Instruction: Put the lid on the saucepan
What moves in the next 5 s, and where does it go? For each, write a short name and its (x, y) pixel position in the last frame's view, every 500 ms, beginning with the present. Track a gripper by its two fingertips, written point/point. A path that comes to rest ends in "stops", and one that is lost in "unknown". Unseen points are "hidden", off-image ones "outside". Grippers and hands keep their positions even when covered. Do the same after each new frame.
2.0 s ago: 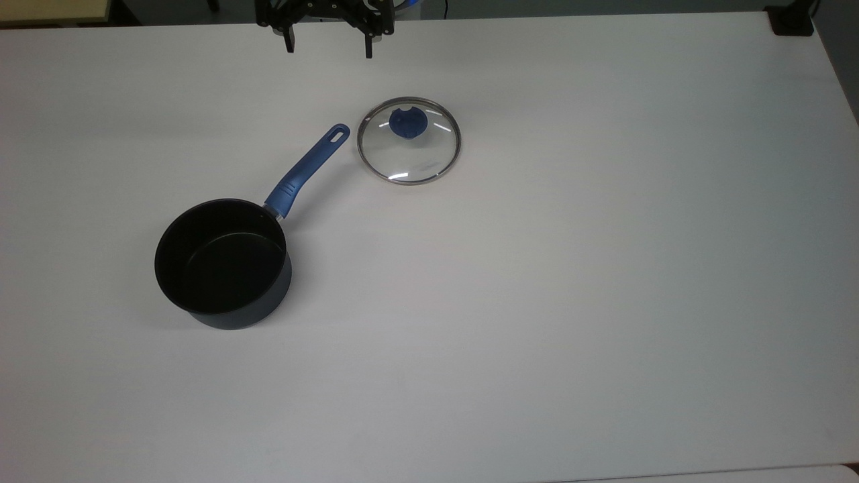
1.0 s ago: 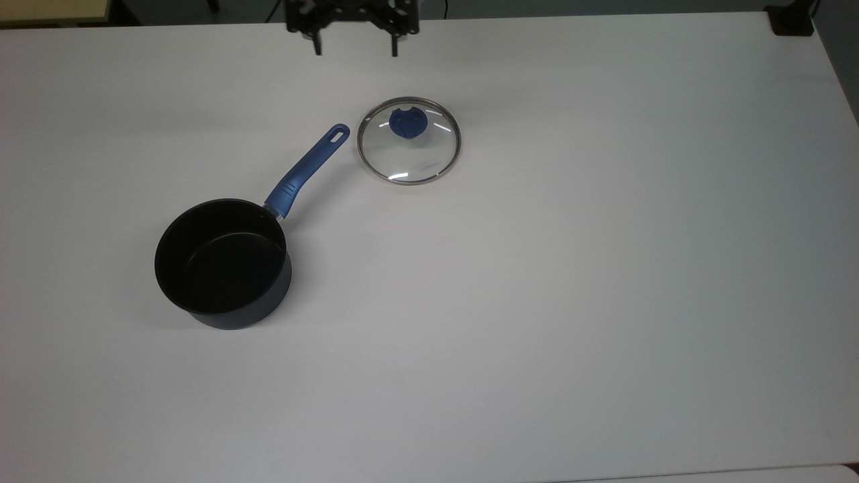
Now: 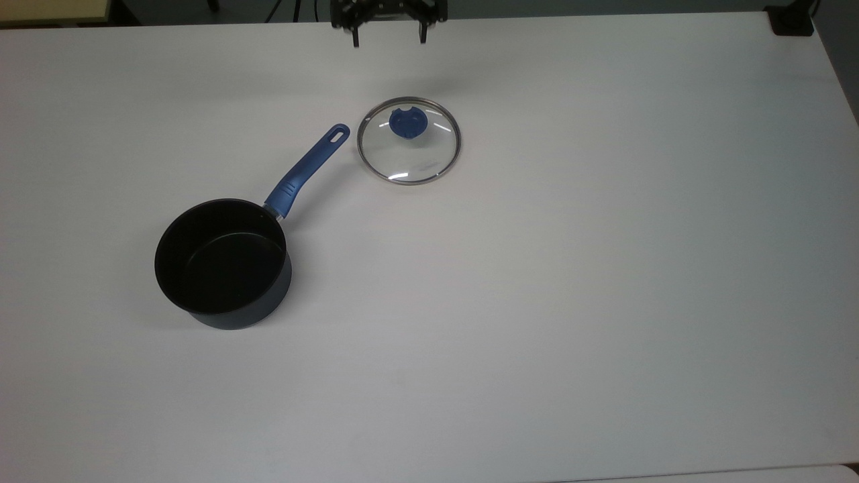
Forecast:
black robot gripper: (356, 47)/(423, 43) (371, 89)/(434, 83) (374, 105)/(434, 99) (376, 121)/(434, 113) (378, 127)/(435, 119) (379, 128)/(434, 121) (383, 129)/(436, 122) (389, 130)/(431, 124) (389, 130)/(431, 125) (389, 129)/(432, 124) (387, 110)/(432, 106)

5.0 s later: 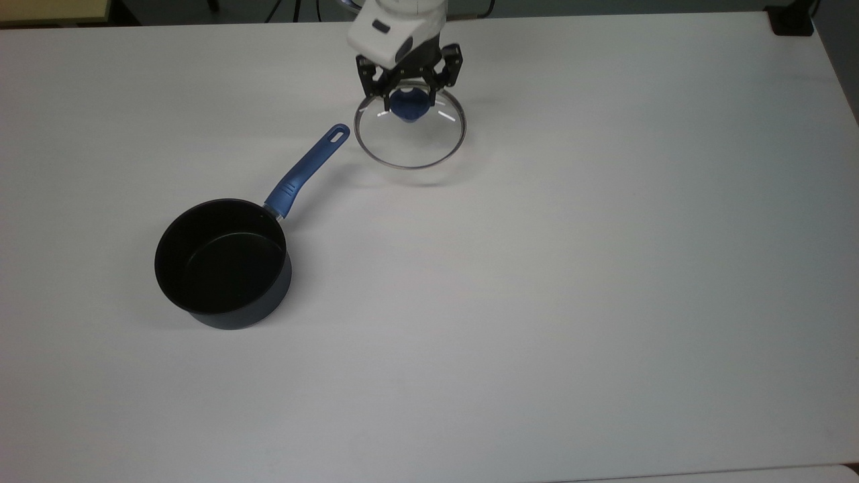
glass lid with blue knob: (411, 123) (411, 95) (367, 125) (310, 160) (266, 184) (242, 206) (222, 232) (211, 246) (216, 249) (223, 254) (224, 254)
black robot gripper: (387, 110)/(432, 106) (385, 78)/(435, 74) (338, 106)/(390, 105) (279, 137)/(334, 141) (235, 161)/(289, 168) (210, 181)/(263, 191) (190, 204)/(243, 217) (179, 216)/(231, 231) (184, 221)/(234, 237) (192, 225)/(242, 241) (193, 225)/(242, 241)

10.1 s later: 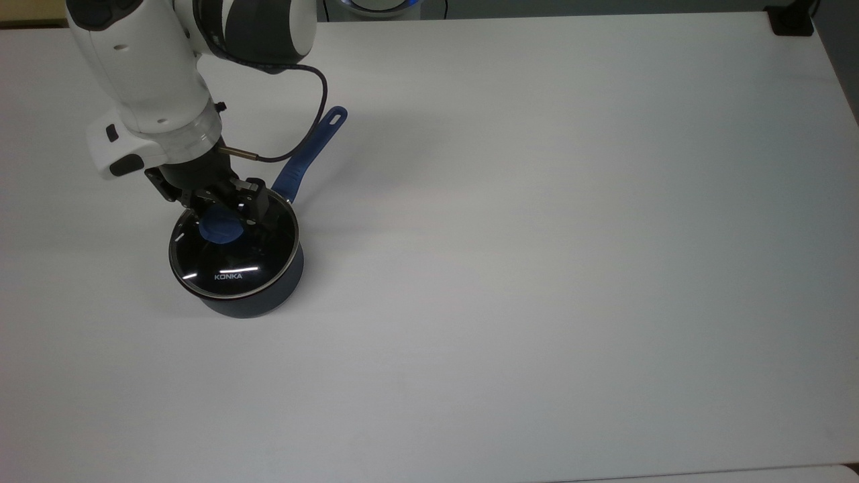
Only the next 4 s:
glass lid with blue knob: (234, 241) (234, 243) (234, 243) (227, 242) (213, 240) stops
black robot gripper: (200, 217)/(250, 231) (201, 219)/(252, 232) (199, 217)/(256, 233) (188, 216)/(249, 231) (164, 216)/(236, 234) (185, 192)/(258, 205) (218, 116)/(295, 126) (242, 74)/(323, 81) (252, 60)/(334, 66)

